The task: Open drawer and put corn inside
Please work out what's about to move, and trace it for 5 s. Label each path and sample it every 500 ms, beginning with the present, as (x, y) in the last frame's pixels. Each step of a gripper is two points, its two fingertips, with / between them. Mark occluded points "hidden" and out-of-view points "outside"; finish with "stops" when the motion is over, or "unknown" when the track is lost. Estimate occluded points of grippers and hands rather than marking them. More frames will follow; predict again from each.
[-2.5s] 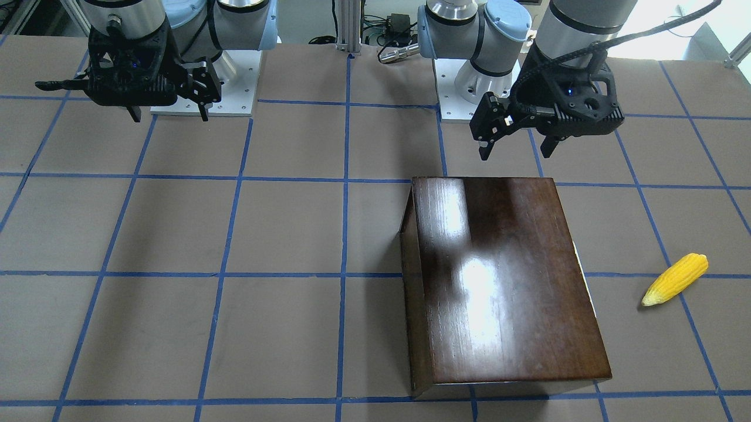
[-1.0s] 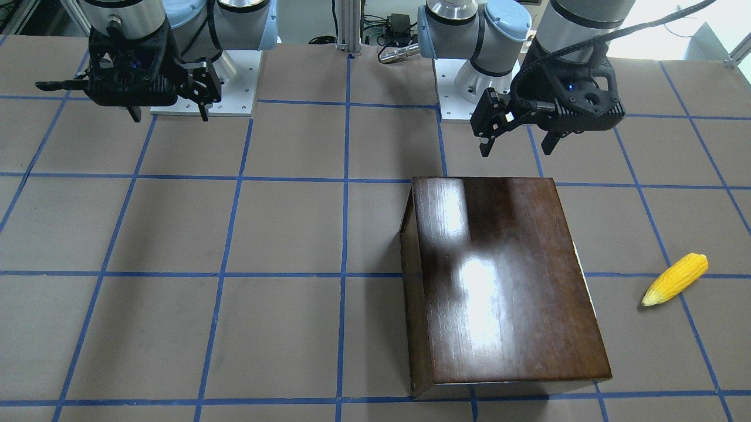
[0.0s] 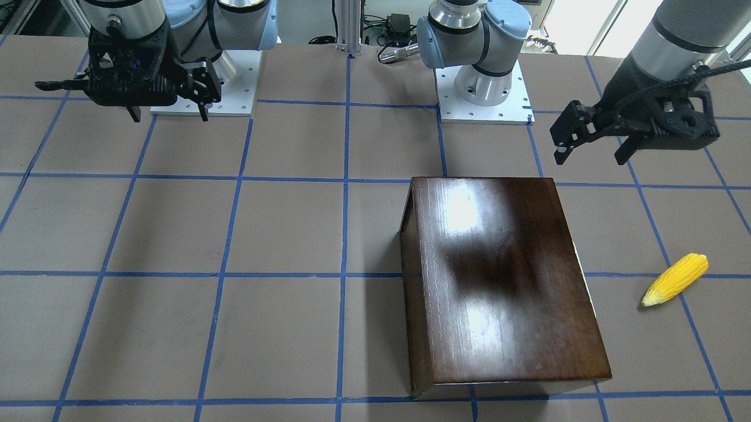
robot's left gripper: (615, 162)/(560, 162) (683, 164)/(634, 167) (712, 190)/(666, 189) (688, 234)/(649, 229) (657, 263)/(627, 256) (632, 277)/(603, 267) (616, 282)/(586, 270) (606, 285)/(577, 274) (600, 287)/(571, 276) (595, 288)/(567, 278) (593, 289)/(566, 279)

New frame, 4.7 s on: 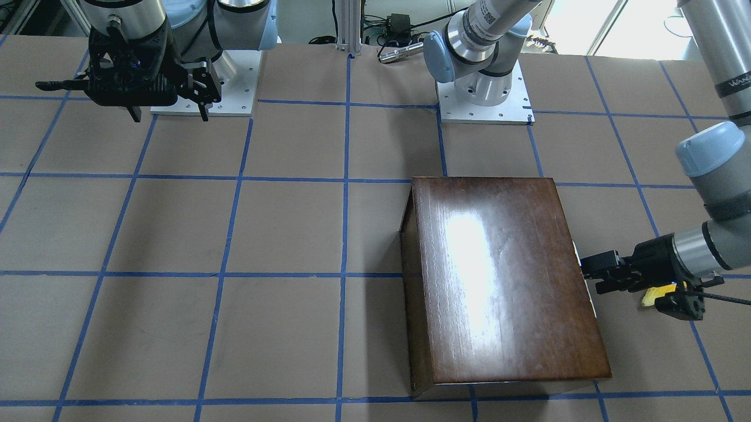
wooden drawer with pale interior: (516, 281) (521, 281) (530, 281) (541, 281) (551, 281) (562, 281) (571, 281) (579, 281) (587, 281) stops
robot's left gripper: (594, 288)/(566, 278) (595, 288)/(567, 278) (602, 286)/(574, 277) (615, 283)/(587, 275) (630, 280)/(602, 274) (639, 277)/(610, 272) (647, 275)/(619, 271) (654, 273)/(626, 270) (661, 270)/(633, 267) (675, 263)/(645, 260) (711, 237)/(672, 235)

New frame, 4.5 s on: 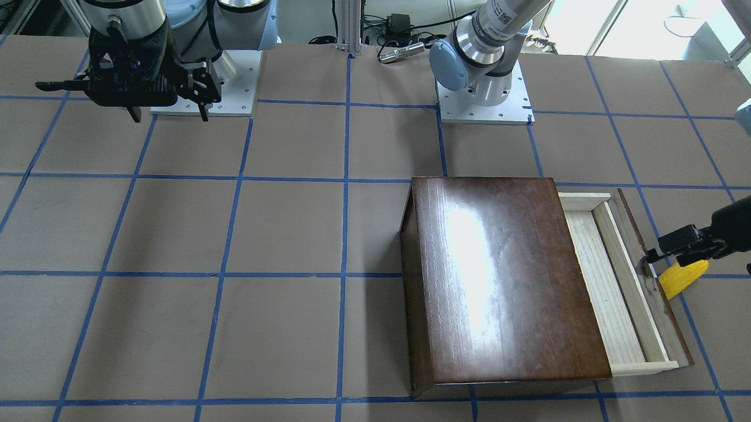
yellow corn cob: (679, 279) (679, 279) (679, 279) (680, 280) (681, 283) (681, 285) (682, 287) (682, 288) (683, 289) (691, 288) (701, 287)
robot's left gripper: (677, 262)/(646, 259) (713, 236)/(674, 233) (732, 239)/(689, 238) (727, 254)/(685, 252) (717, 265)/(676, 261) (703, 273)/(665, 268) (698, 278)/(661, 274) (695, 280)/(658, 275) (694, 280)/(657, 276) (682, 281)/(665, 279) (683, 281)/(666, 279)

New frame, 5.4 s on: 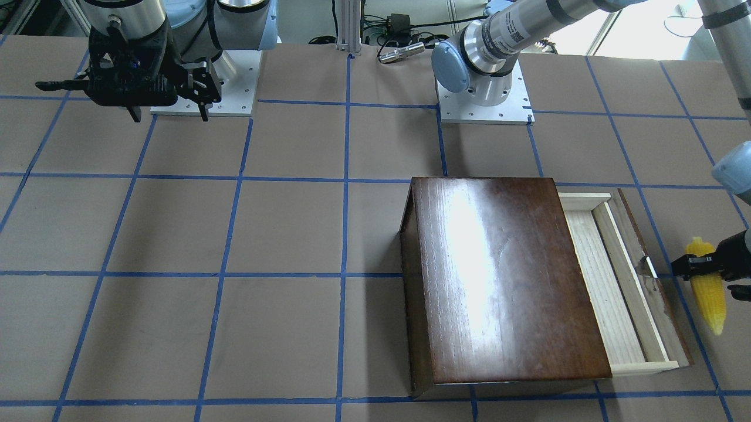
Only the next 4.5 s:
yellow corn cob: (708, 286) (726, 263) (724, 250) (685, 257) (647, 263) (623, 268) (611, 270) stops
robot's left gripper: (690, 278)/(678, 277) (708, 257)/(707, 256) (696, 243)/(694, 243) (634, 255)/(632, 255) (609, 258)/(605, 258) (633, 254)/(592, 252) (643, 236)/(592, 234) (600, 195)/(545, 193) (552, 169)/(494, 164) (535, 163)/(477, 156)

